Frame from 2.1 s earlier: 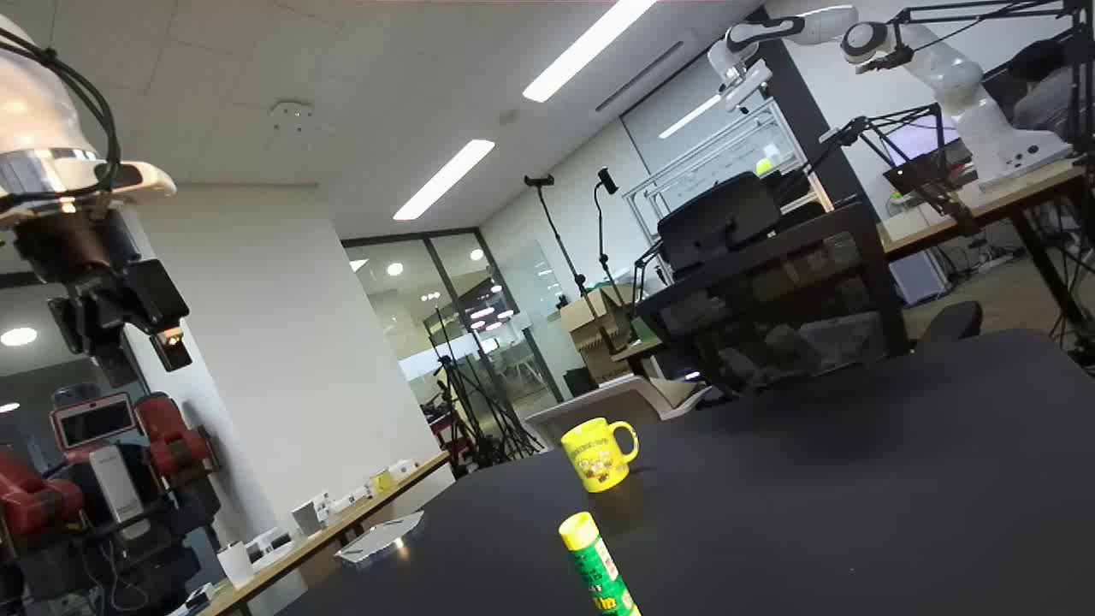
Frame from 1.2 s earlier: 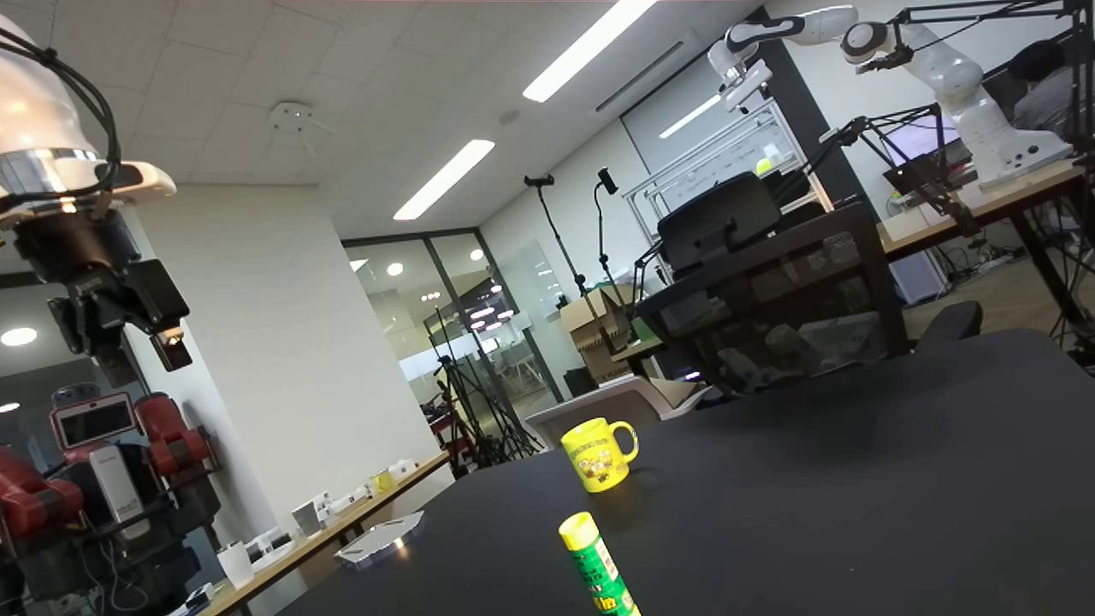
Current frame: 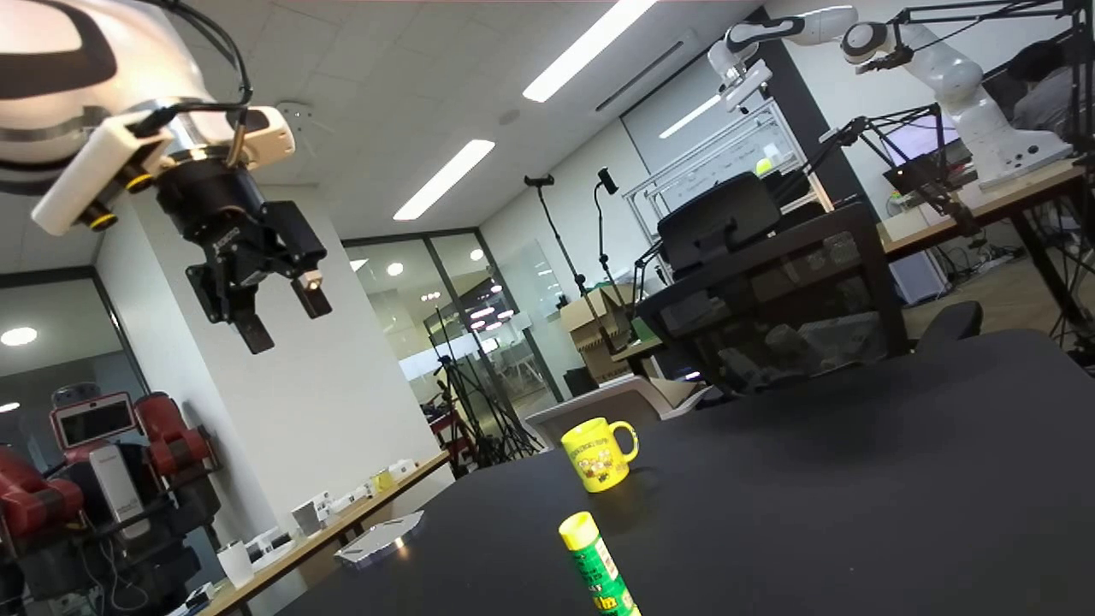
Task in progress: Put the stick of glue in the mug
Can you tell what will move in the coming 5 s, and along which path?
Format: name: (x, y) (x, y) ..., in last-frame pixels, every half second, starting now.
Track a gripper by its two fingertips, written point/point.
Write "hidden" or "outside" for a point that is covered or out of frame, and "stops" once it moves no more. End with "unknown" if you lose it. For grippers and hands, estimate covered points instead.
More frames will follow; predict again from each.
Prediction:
gripper: (321, 314)/(267, 348) (418, 289)/(354, 331) (494, 261)/(429, 314) (544, 305)/(475, 352) (545, 310)/(476, 356) (540, 370)/(472, 399) (558, 434)/(490, 456) (592, 482)/(521, 501) (608, 521)/(533, 536) (598, 553)/(545, 561) (576, 571)/(562, 572)

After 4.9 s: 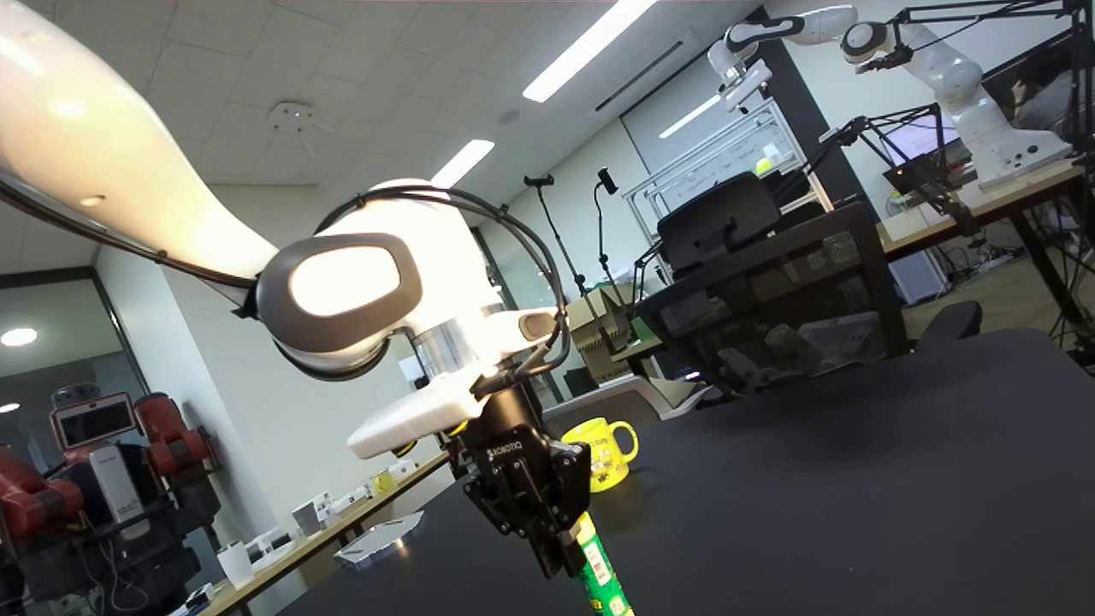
green and yellow glue stick: (600, 582) (600, 585) (599, 588) (599, 589) (599, 589) (597, 589) (589, 542) (566, 488) (540, 455) (537, 453) (542, 444)
gripper: (581, 569)/(556, 572) (572, 574)/(564, 575) (587, 575)/(536, 579) (613, 536)/(536, 553) (606, 542)/(554, 554) (592, 565)/(564, 570) (589, 520)/(561, 529) (561, 445)/(535, 458) (531, 413)/(507, 427) stops

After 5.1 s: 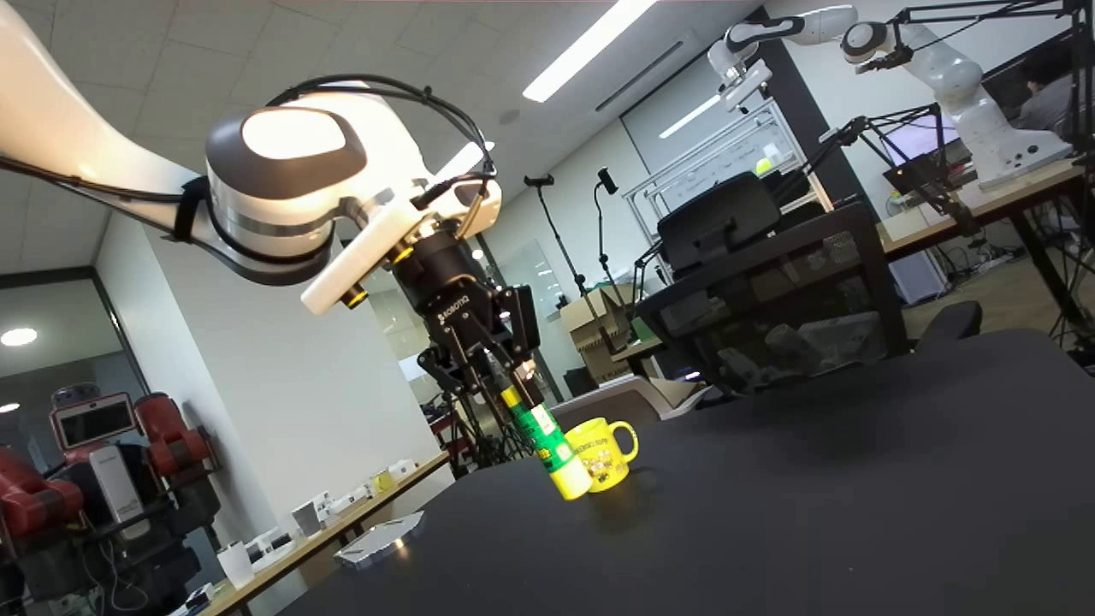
green and yellow glue stick: (542, 443) (560, 391) (565, 353) (554, 350) (551, 351) (550, 351) (549, 351) (552, 358) (557, 374) (566, 397) (575, 414)
gripper: (537, 406)/(512, 420) (558, 354)/(537, 369) (561, 327)/(544, 340) (548, 331)/(533, 342) (549, 332)/(534, 342) (549, 332)/(534, 342) (550, 334)/(535, 344) (550, 341)/(536, 350) (559, 356)/(544, 364) (566, 381)/(550, 388) (578, 399)/(563, 406)

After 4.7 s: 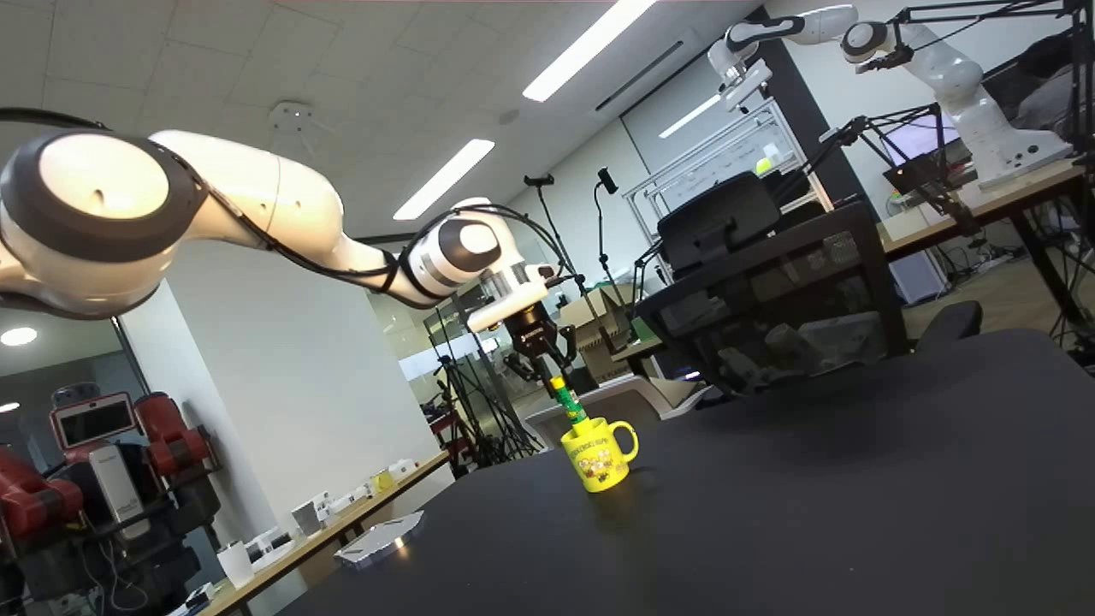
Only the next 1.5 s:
green and yellow glue stick: (571, 407) (578, 420) (584, 433) (593, 438)
gripper: (572, 390)/(557, 397) (583, 409)/(567, 416) (587, 419)/(571, 426) (591, 385)/(560, 401)

